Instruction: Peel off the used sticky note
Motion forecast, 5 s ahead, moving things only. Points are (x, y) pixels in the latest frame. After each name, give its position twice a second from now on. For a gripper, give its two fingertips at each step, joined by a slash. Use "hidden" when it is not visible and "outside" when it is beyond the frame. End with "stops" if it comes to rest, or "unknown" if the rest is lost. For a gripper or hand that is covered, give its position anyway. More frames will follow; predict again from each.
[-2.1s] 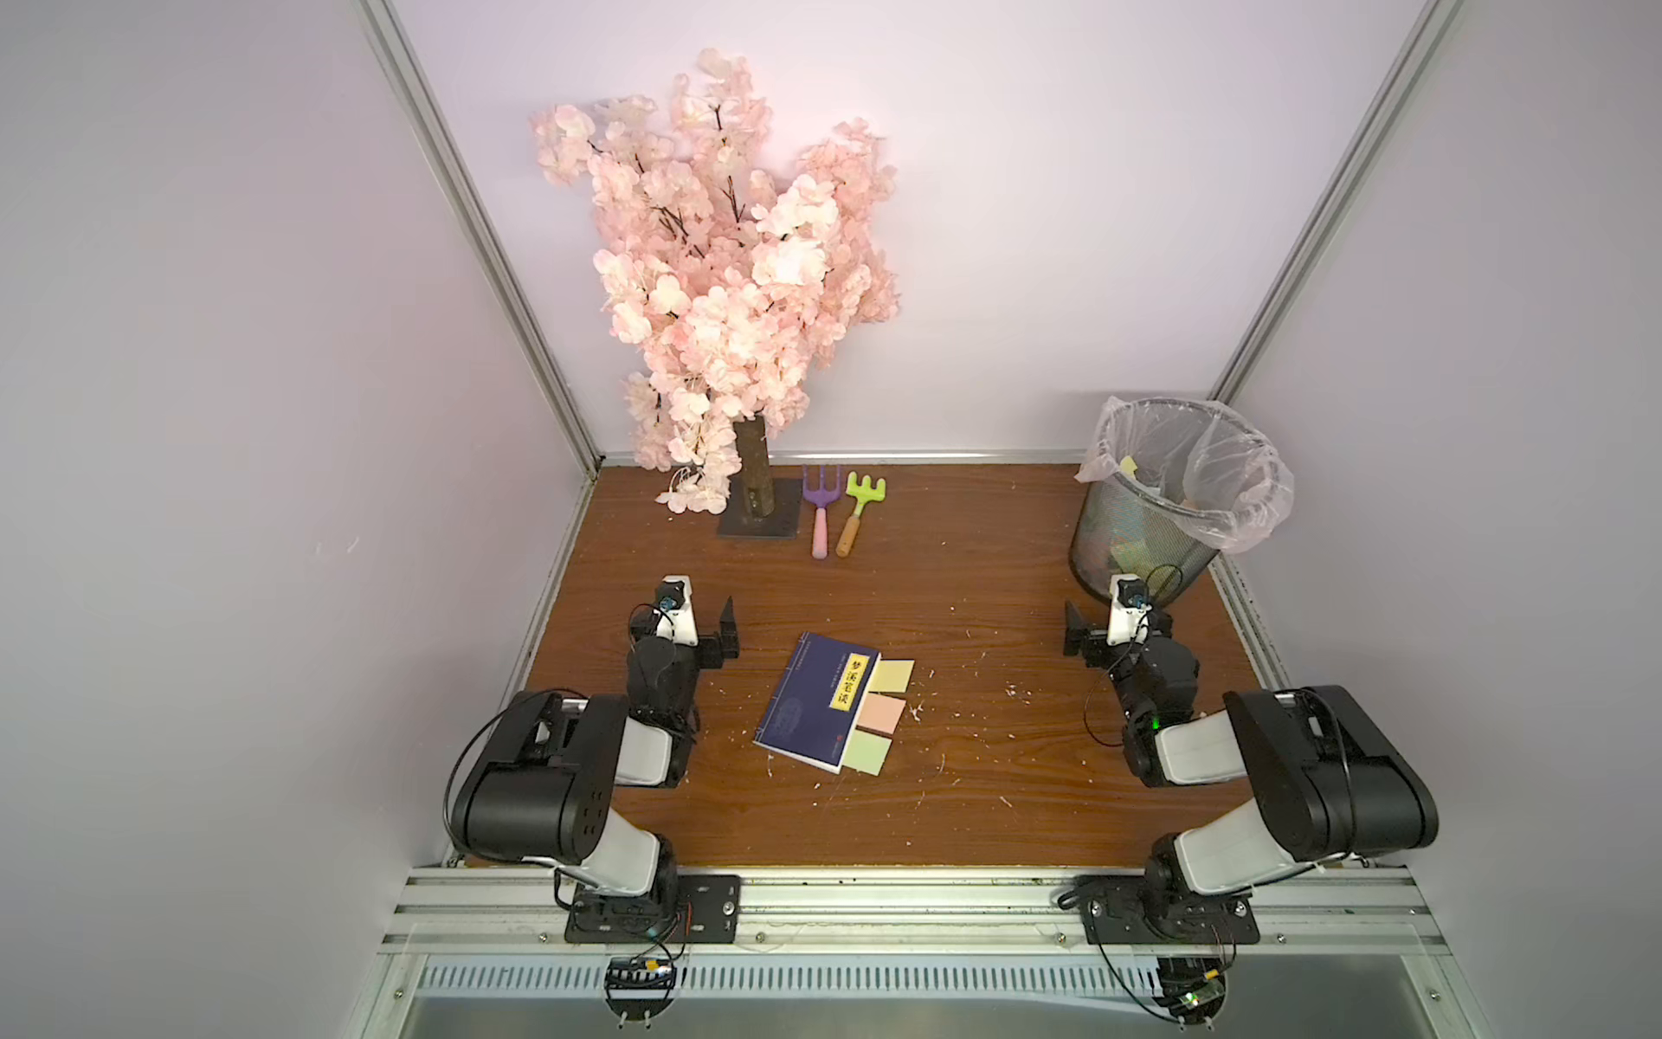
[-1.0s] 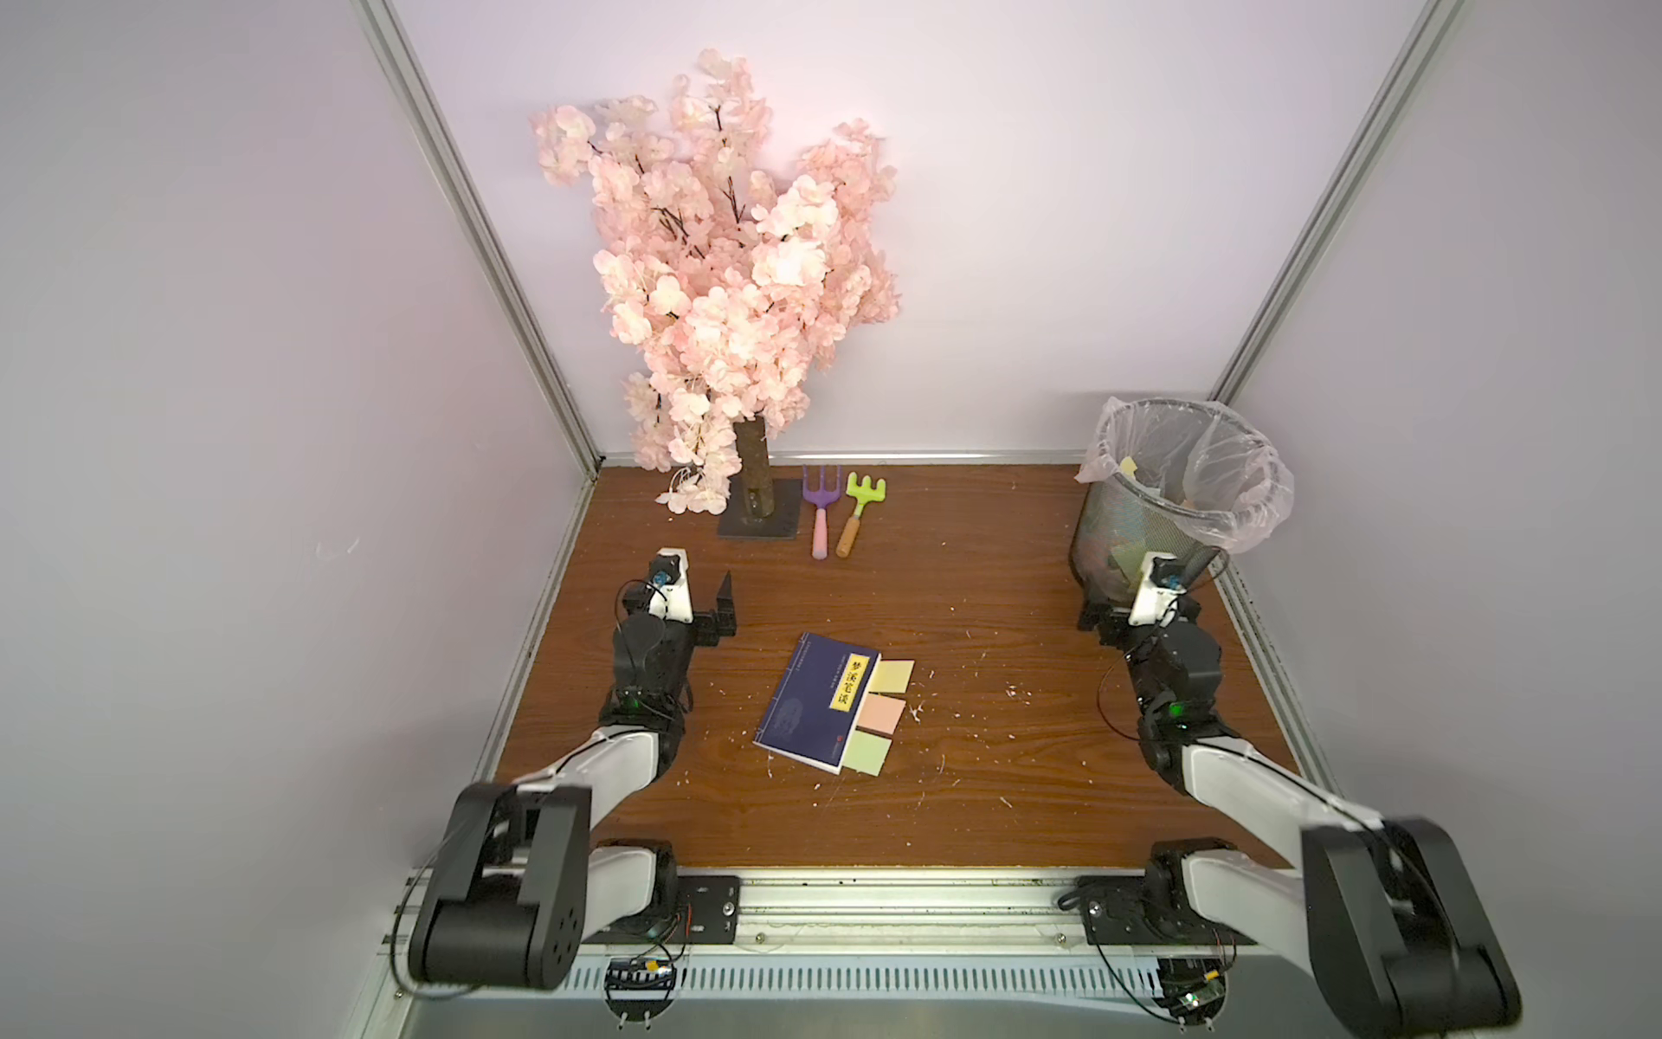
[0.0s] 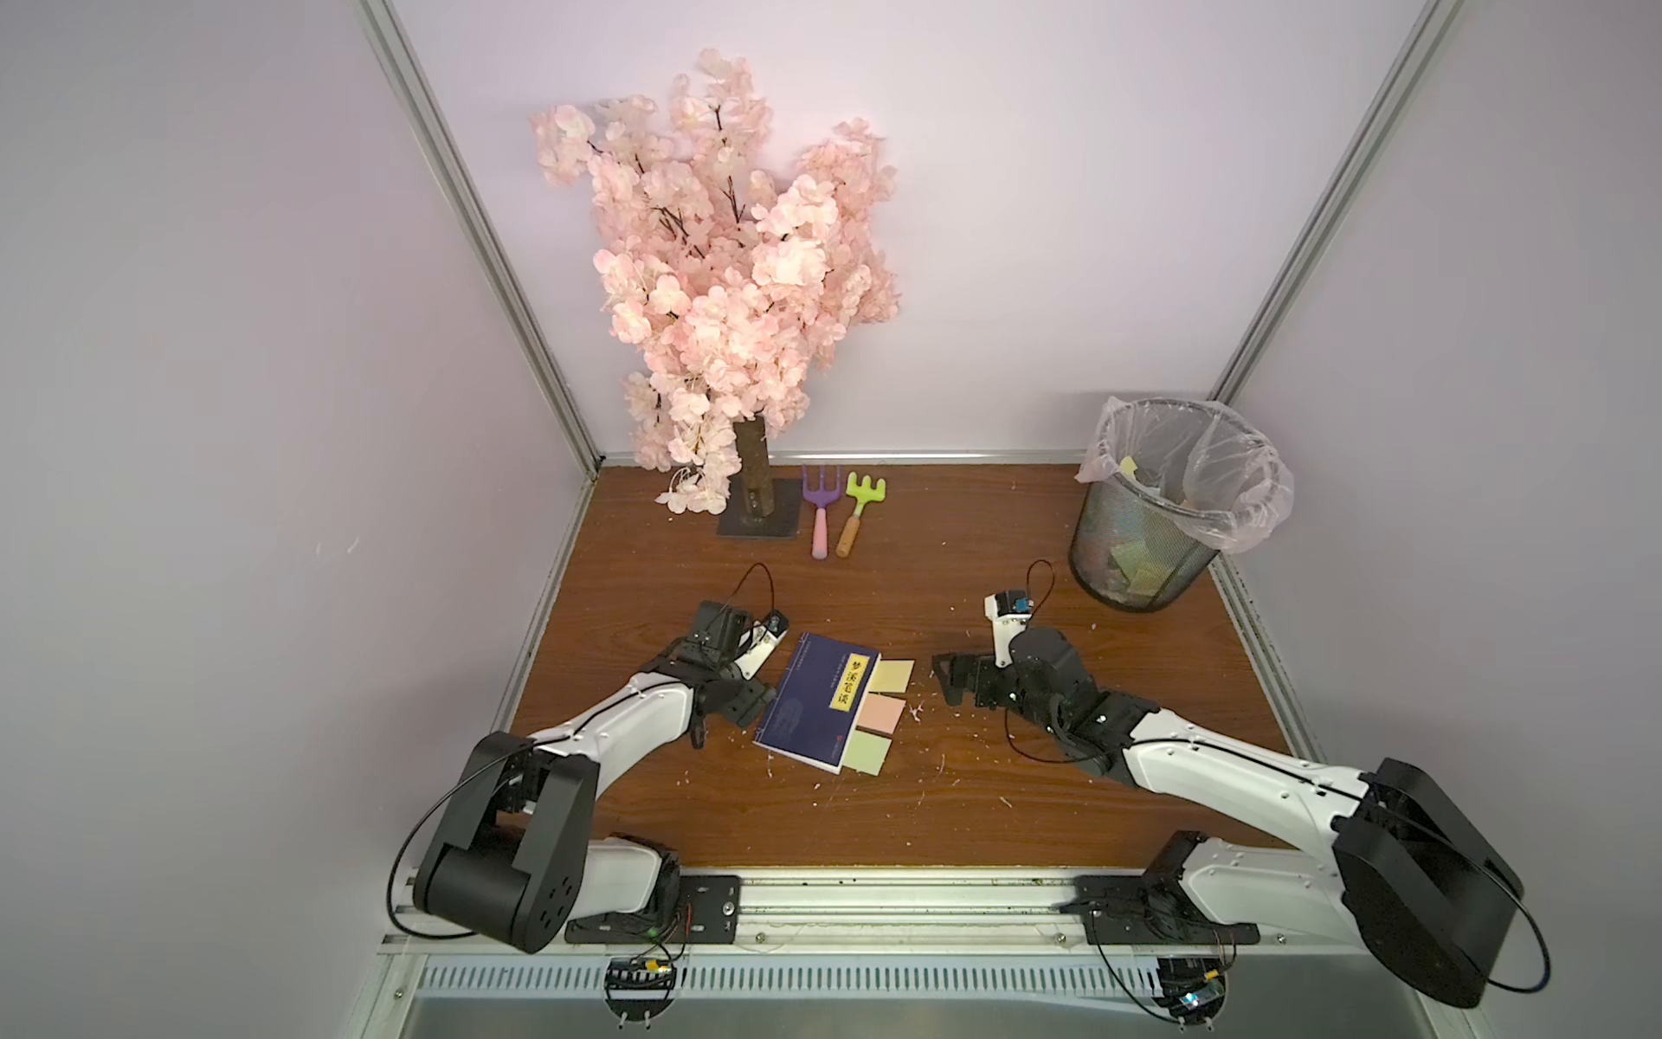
dark blue book: (818, 701) (840, 706) (865, 712) stops
pink sticky note: (880, 712) (901, 707) (925, 701) stops
green sticky note: (865, 751) (895, 745) (930, 738) stops
left gripper: (751, 660)/(774, 696) (778, 671)/(796, 715) (795, 675)/(818, 727) (811, 678)/(825, 720) stops
right gripper: (938, 683)/(935, 660) (905, 678)/(902, 656) (867, 673)/(865, 652) (858, 676)/(854, 657) (860, 678)/(854, 660) (860, 676)/(855, 659) (858, 672)/(855, 659) (849, 680)/(844, 666) (842, 689)/(837, 672) stops

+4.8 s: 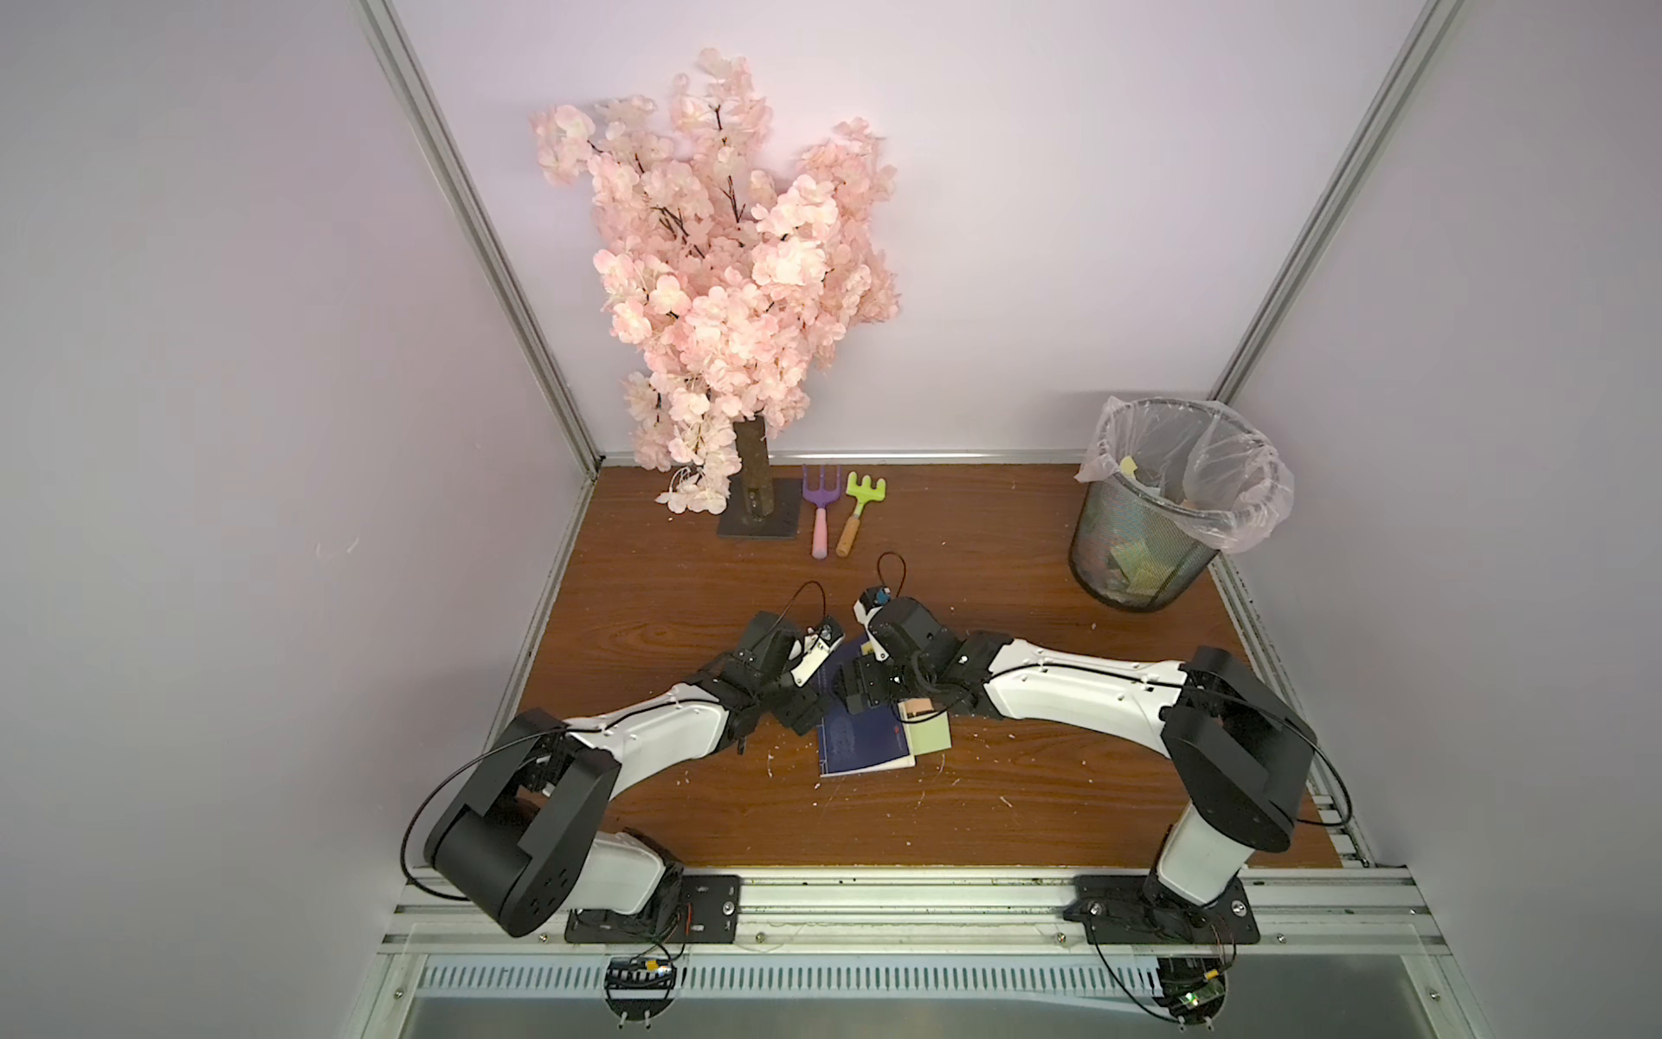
dark blue book: (862, 709) (862, 709) (862, 709) (862, 709) (873, 701) (887, 690) (901, 680) stops
pink sticky note: (922, 699) (922, 699) (922, 699) (922, 699) (934, 695) (950, 691) (966, 687) stops
green sticky note: (927, 735) (927, 735) (927, 735) (927, 735) (937, 732) (950, 727) (964, 723) stops
left gripper: (818, 678)/(831, 709) (818, 678)/(831, 709) (818, 678)/(831, 709) (818, 678)/(831, 709) (823, 673)/(837, 710) (829, 667)/(843, 711) (835, 661)/(850, 712) (862, 668)/(875, 725) (894, 678)/(904, 742) (919, 685)/(926, 754) (919, 681)/(924, 742)
right gripper: (839, 696)/(834, 678) (835, 696)/(829, 678) (829, 694)/(824, 676) (835, 694)/(829, 675) (858, 683)/(854, 666) (885, 670)/(882, 655) (911, 657)/(911, 644) stops

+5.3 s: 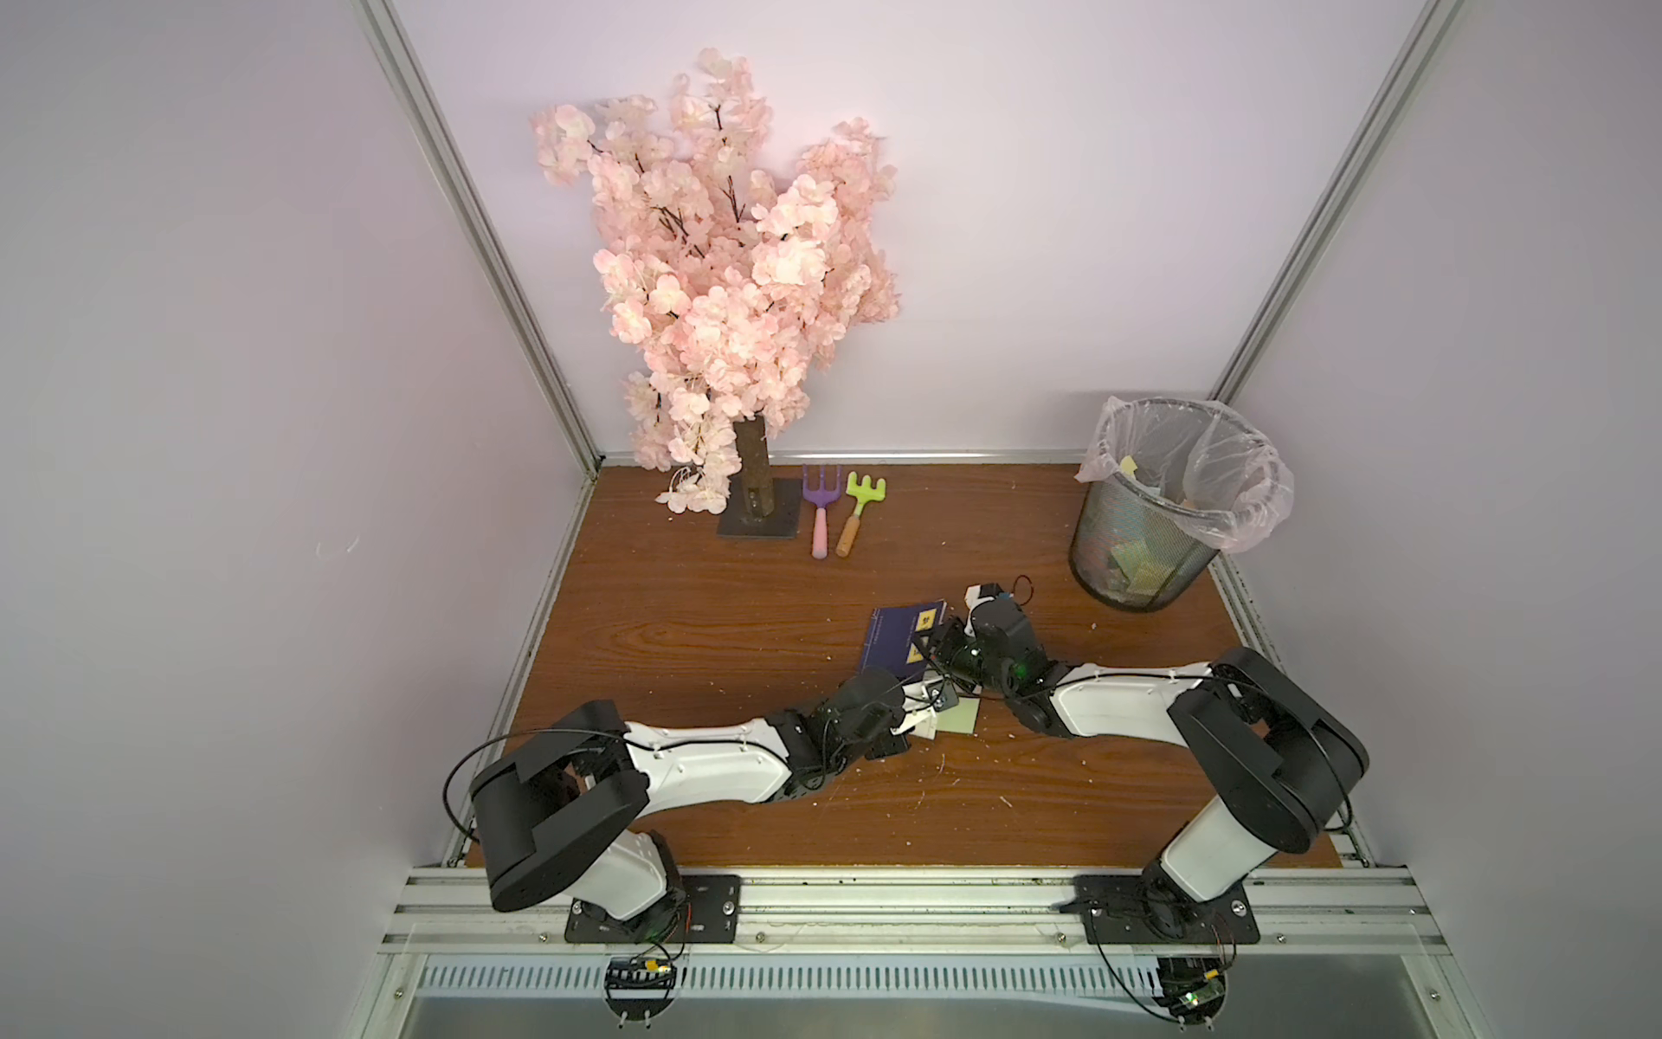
dark blue book: (901, 673) (897, 673) (889, 672) (878, 670) (867, 668) stops
yellow sticky note: hidden (963, 655) (957, 654) (945, 653) (934, 652) (932, 650) (941, 645) (987, 603) (1095, 459) (1184, 426) hidden
pink sticky note: (961, 681) (961, 682) (952, 683) (939, 682) (925, 681) stops
green sticky note: (956, 714) (950, 718) (939, 718) (924, 717) (910, 715) stops
left gripper: (919, 678)/(922, 735) (904, 669)/(911, 722) (886, 662)/(894, 706) (865, 658)/(873, 688) (844, 654)/(852, 670) stops
right gripper: (917, 644)/(917, 634) (939, 629)/(935, 615) (946, 629)/(941, 614) (944, 639)/(939, 624) (941, 648)/(936, 635) (942, 651)/(938, 640) (951, 647)/(949, 640) (998, 607)/(998, 599) (1103, 471)/(1104, 463) (1173, 437)/(1180, 425) (1179, 403)/(1197, 380)

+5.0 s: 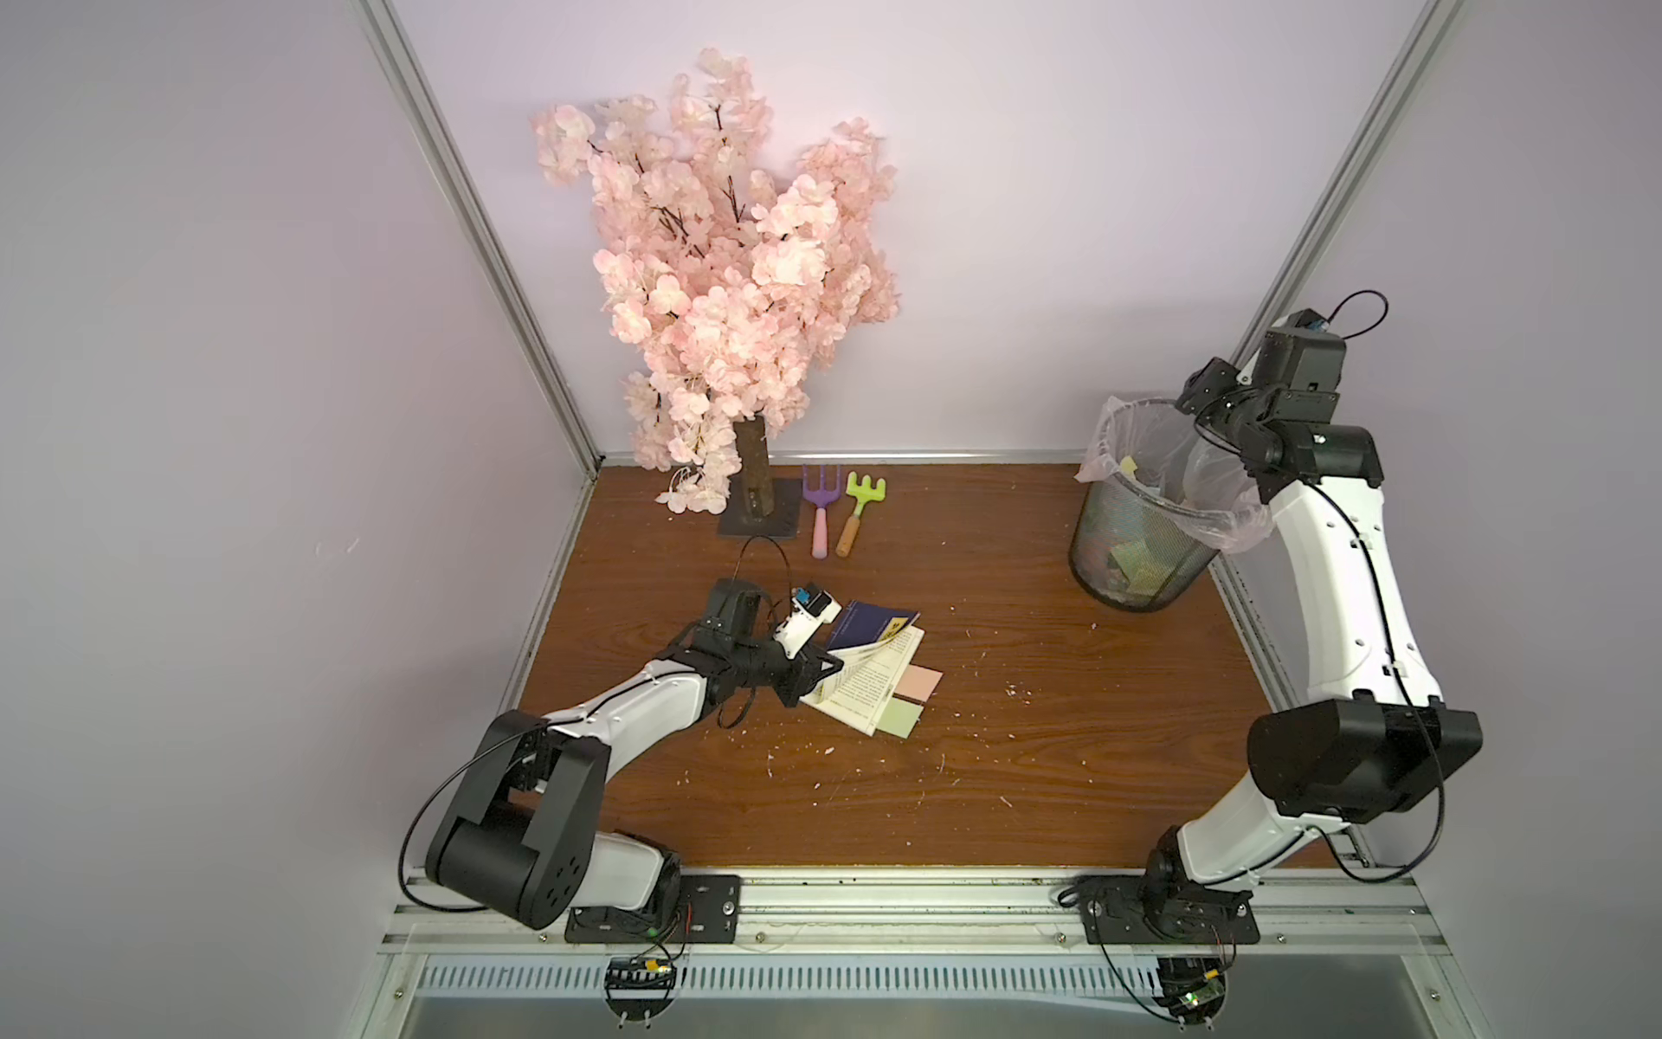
left gripper: (836, 655)/(844, 665) (839, 657)/(847, 668) (840, 660)/(848, 670) (841, 662)/(849, 673) (841, 662)/(849, 673) (841, 662)/(849, 673) (841, 662)/(849, 673) (839, 665)/(847, 675) (839, 665)/(847, 675) (839, 665)/(847, 675) (834, 668)/(852, 701)
right gripper: (1179, 403)/(1197, 379) (958, 582)/(948, 561) (923, 620)/(917, 597) (888, 657)/(886, 634) (880, 657)/(888, 636) (873, 660)/(888, 636) stops

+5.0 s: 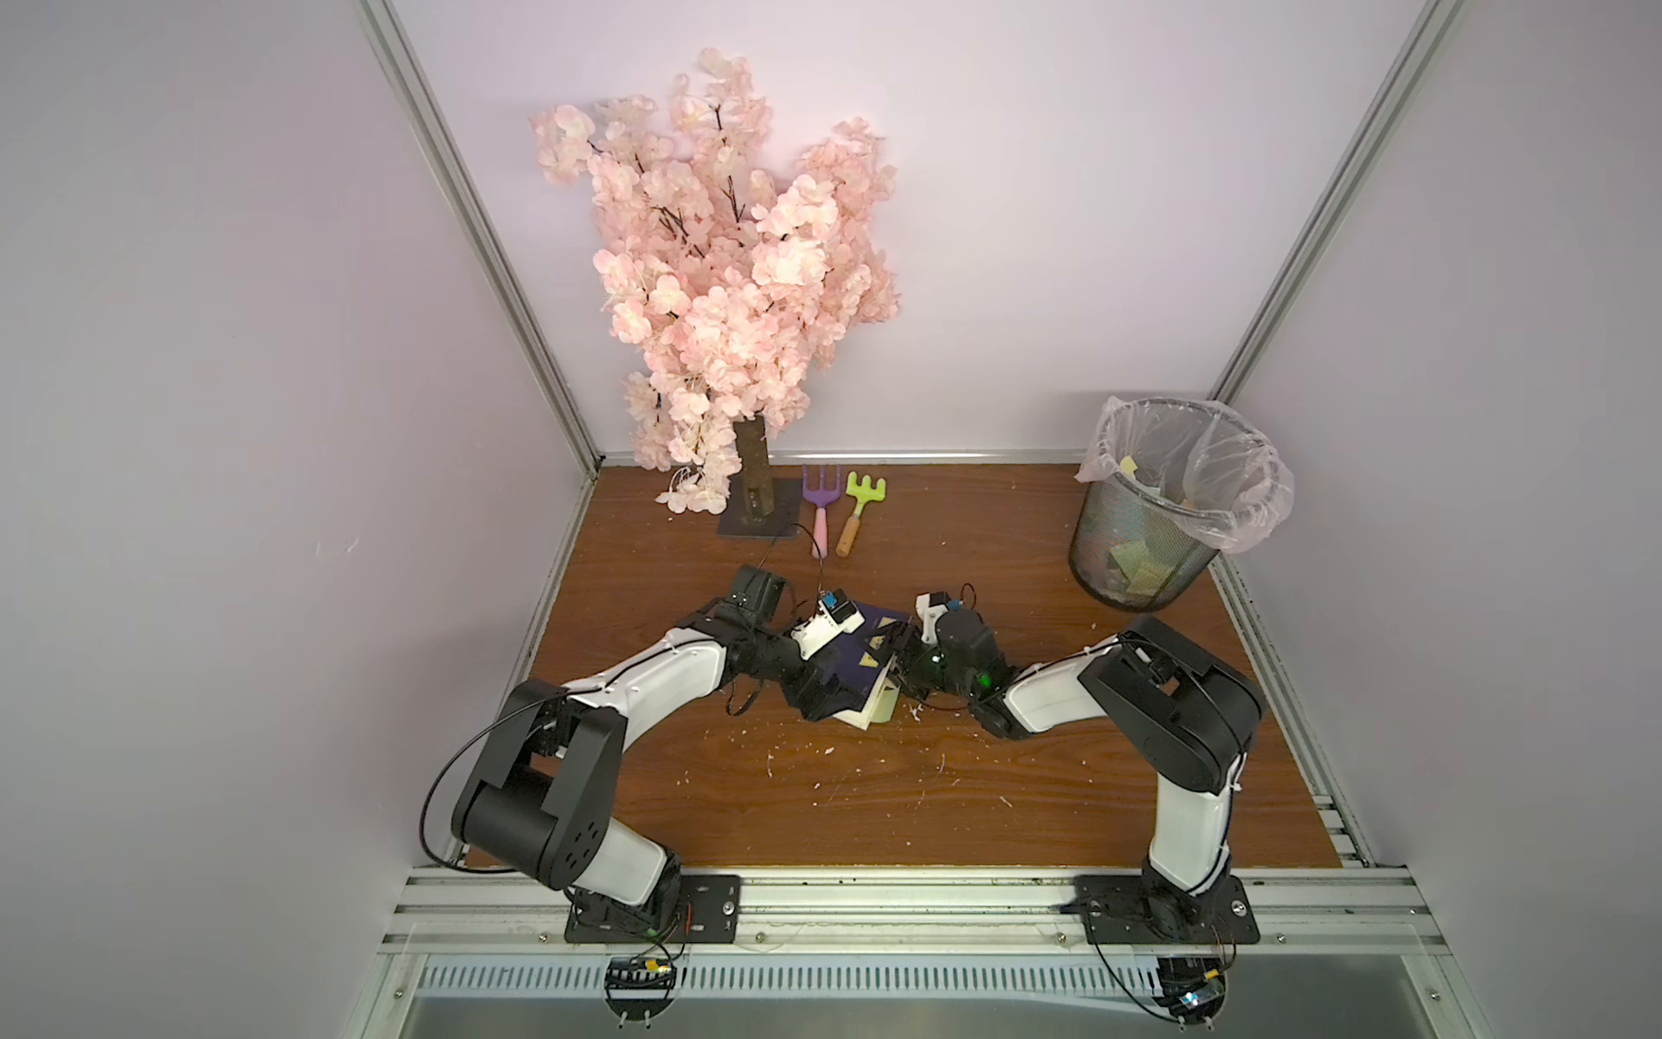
left gripper: (834, 668)/(852, 701) (831, 657)/(857, 704) (843, 666)/(866, 724) (853, 672)/(872, 739) (860, 669)/(871, 732) (857, 657)/(866, 713) (842, 644)/(854, 688) (834, 646)/(846, 680) (817, 640)/(828, 664) (785, 632)/(790, 643) (769, 637)/(774, 647)
right gripper: (870, 647)/(880, 631) (865, 649)/(875, 636) (863, 645)/(872, 633) (862, 641)/(870, 631) (862, 640)/(870, 629) (868, 631)/(878, 618) (882, 637)/(889, 623) (879, 671)/(876, 661) (864, 681)/(861, 670) stops

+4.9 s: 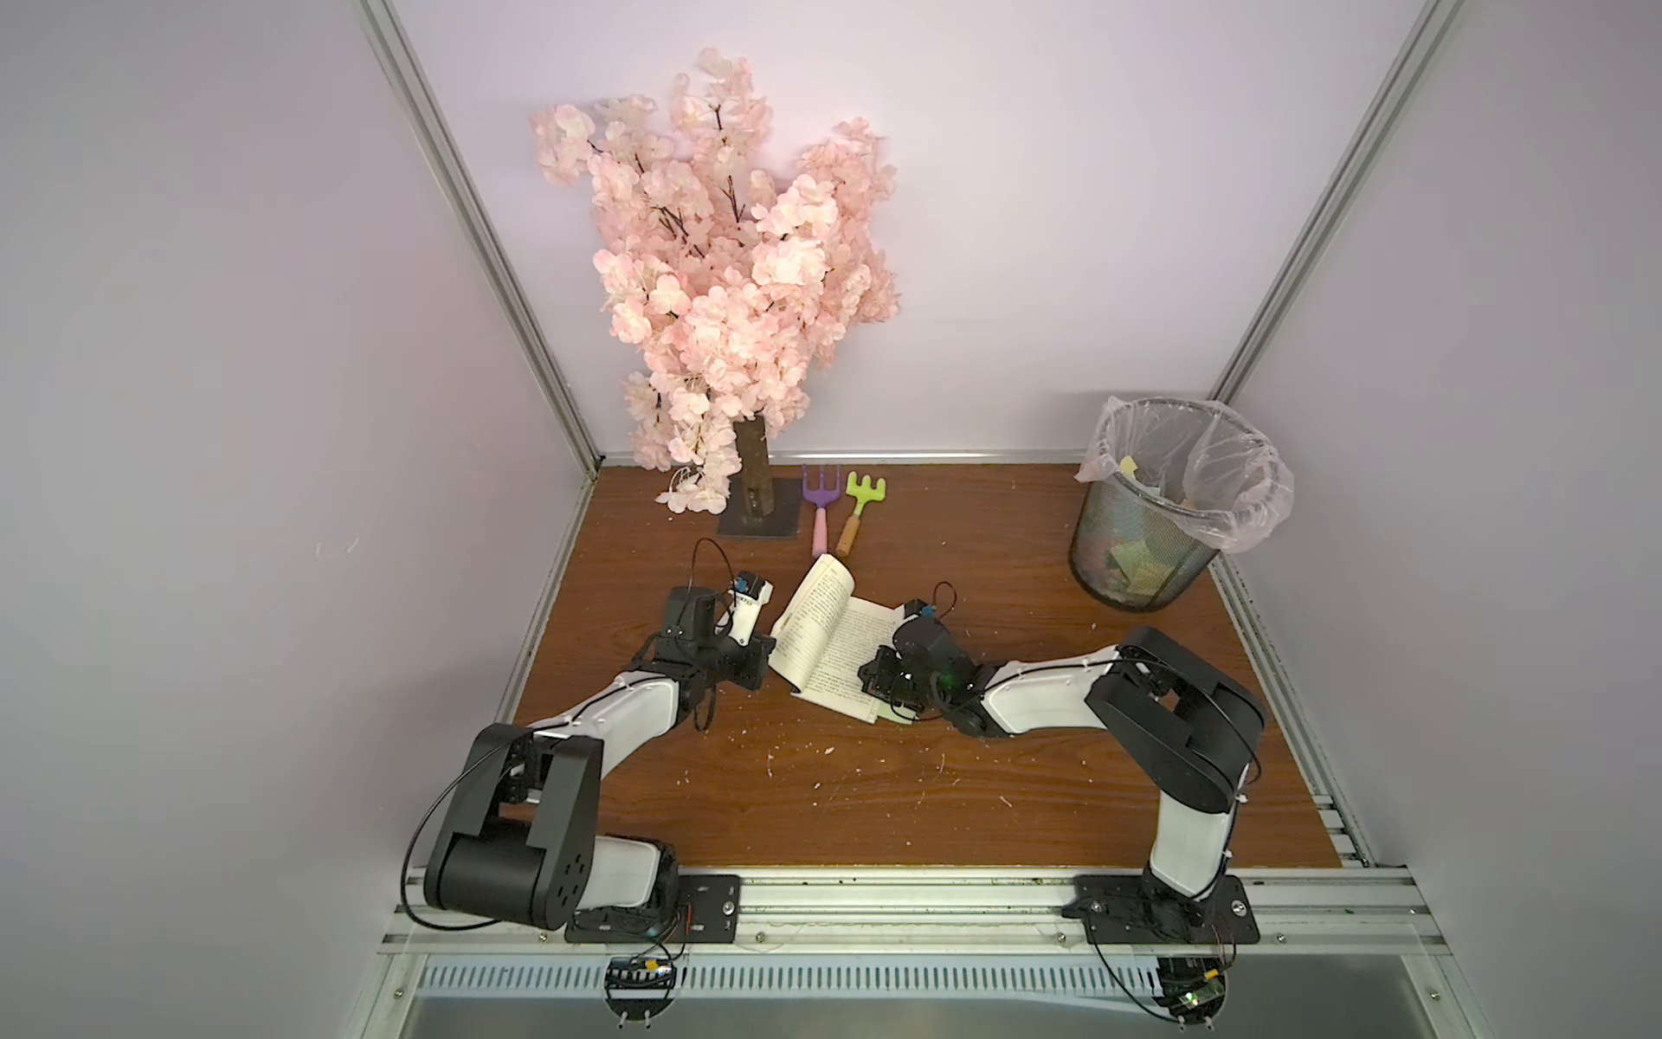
pink sticky note: hidden (909, 694) (909, 701) (914, 699) (918, 696) (940, 676) (1030, 589) (1120, 502) (1174, 449) hidden hidden
green sticky note: (893, 707) (891, 727) (891, 735) (896, 734) (902, 733) (904, 733) (895, 738) (886, 743) stops
right gripper: (860, 678)/(860, 668) (857, 642)/(852, 631) (938, 696)/(930, 675) (936, 694)/(929, 678) (934, 692)/(928, 681) (949, 676)/(945, 667) (1032, 600)/(1034, 587) (1116, 524)/(1123, 508) (1156, 471)/(1165, 452) (1130, 455)/(1137, 431) (1104, 439)/(1109, 410)

